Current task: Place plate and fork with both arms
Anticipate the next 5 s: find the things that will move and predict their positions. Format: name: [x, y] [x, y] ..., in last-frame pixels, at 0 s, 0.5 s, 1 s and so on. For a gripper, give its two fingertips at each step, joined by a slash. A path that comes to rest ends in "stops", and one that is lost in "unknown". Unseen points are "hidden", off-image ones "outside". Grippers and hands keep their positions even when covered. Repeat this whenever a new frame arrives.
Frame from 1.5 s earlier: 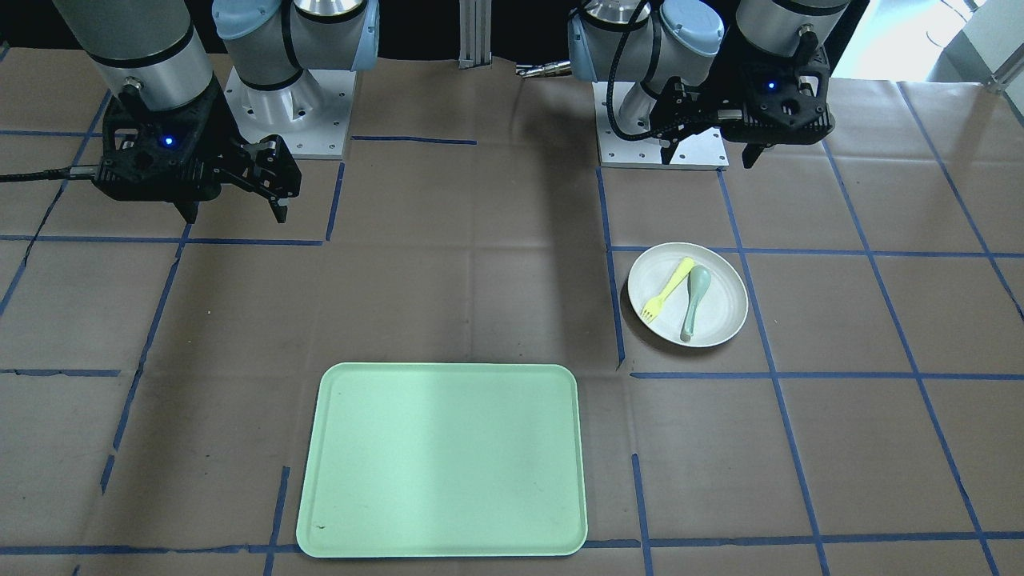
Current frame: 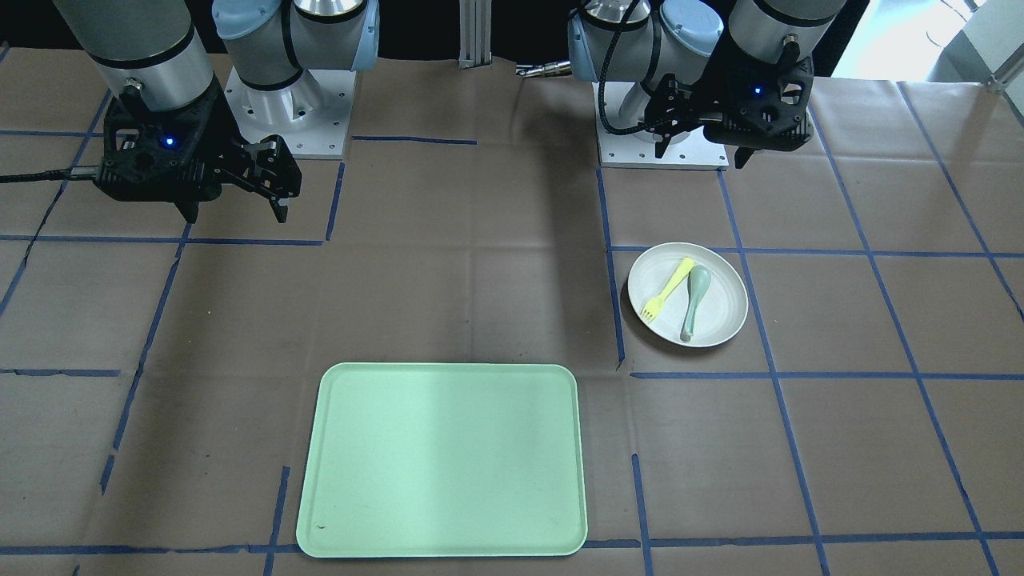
white round plate: [688, 294] [688, 294] [688, 294] [688, 294] [688, 294] [688, 295] [687, 295] [686, 296] [665, 307] [634, 323] [568, 375]
yellow plastic fork: [667, 288] [667, 288] [667, 288] [667, 288] [667, 288] [668, 289] [670, 294] [672, 298] [651, 310] [620, 327] [553, 380]
grey-green spoon: [694, 301] [694, 301] [694, 301] [694, 301] [694, 301] [694, 301] [693, 304] [693, 306] [673, 317] [644, 333] [580, 383]
robot's left gripper: [732, 165]/[660, 155] [754, 188]/[687, 170] [773, 247]/[713, 226] [786, 293]/[735, 265] [773, 324]/[730, 294] [752, 332]/[717, 305] [737, 322]/[720, 309] [731, 317]/[729, 316] [727, 317]/[726, 316] [696, 331]/[695, 330] [633, 375]/[632, 374]

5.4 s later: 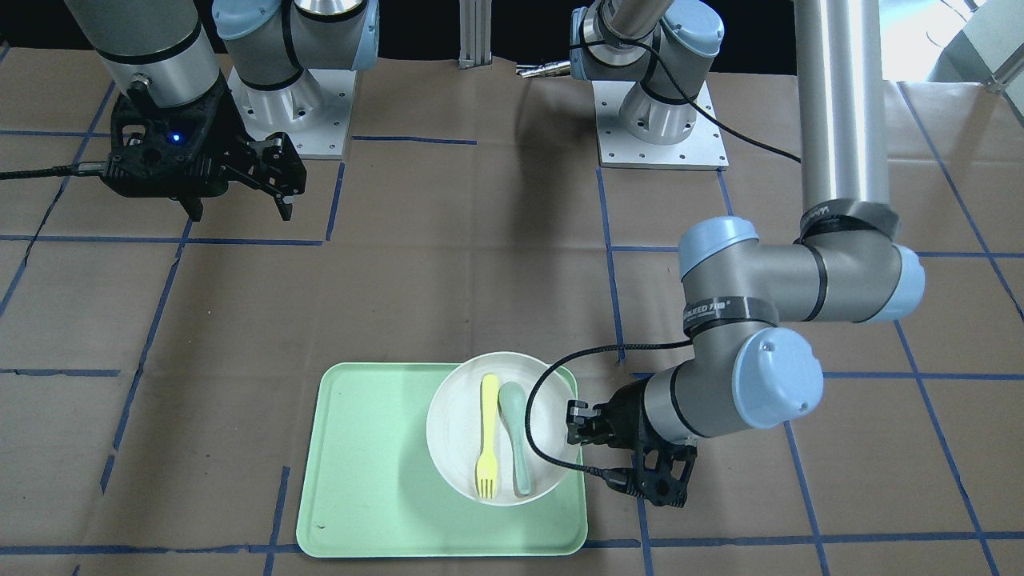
white round plate: [502, 429] [485, 440] [468, 451] [453, 461] stops
yellow plastic fork: [488, 435] [471, 446] [454, 457] [438, 467] stops
grey-green spoon: [517, 435] [500, 446] [483, 457] [467, 467] stops
robot's left gripper: [571, 432]/[569, 431] [535, 475]/[533, 474] [521, 465]/[519, 464] [518, 458]/[515, 457] [556, 433]/[507, 422] [642, 333]/[572, 320] [712, 180]/[634, 169] [704, 135]/[631, 120] stops
robot's right gripper: [286, 217]/[204, 217] [286, 217]/[205, 217] [286, 217]/[204, 217] [286, 215]/[205, 215] [285, 213]/[203, 214] [283, 212]/[200, 212] [284, 214]/[201, 214] [306, 239]/[223, 241] [379, 310]/[297, 314] [425, 376]/[350, 380] [436, 401]/[371, 402]

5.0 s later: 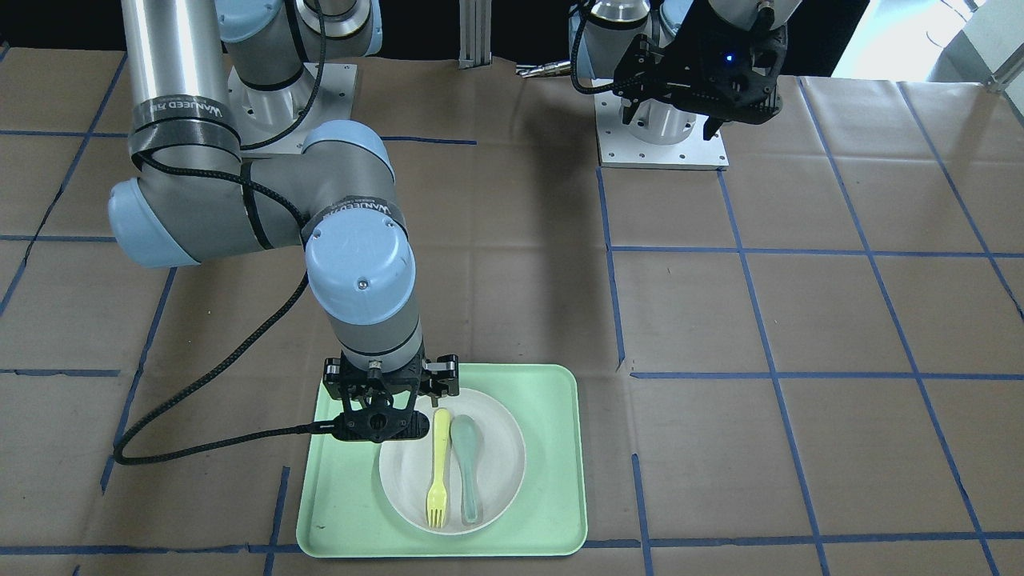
robot's right gripper: [434, 400]/[369, 401] [448, 420]/[394, 422] [445, 437]/[409, 439] [447, 452]/[415, 454] [454, 460]/[424, 462] [455, 461]/[425, 463] [454, 463]/[425, 464] [449, 464]/[431, 465] [445, 464]/[434, 465] stops

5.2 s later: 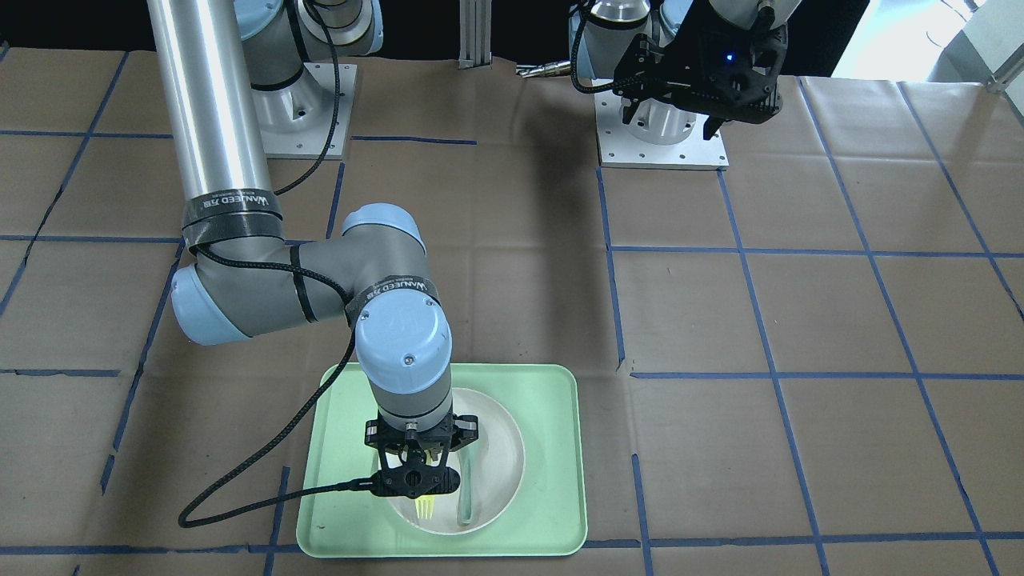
yellow plastic fork: [427, 459] [395, 459] [364, 459] [335, 460] stops
robot's left gripper: [701, 136]/[629, 121] [700, 136]/[628, 121] [700, 136]/[629, 121] [701, 136]/[630, 121] [703, 135]/[631, 121] [706, 131]/[633, 117] [710, 139]/[635, 127] [740, 148]/[662, 143] stops
robot's right gripper: [434, 453]/[423, 454] [390, 460]/[379, 460] [334, 463]/[322, 463] [340, 460]/[329, 460] [343, 462]/[331, 462] [352, 463]/[314, 463] [355, 441]/[286, 441] [336, 387]/[261, 386] [315, 299]/[235, 298] [280, 218]/[198, 215] [282, 181]/[203, 177]

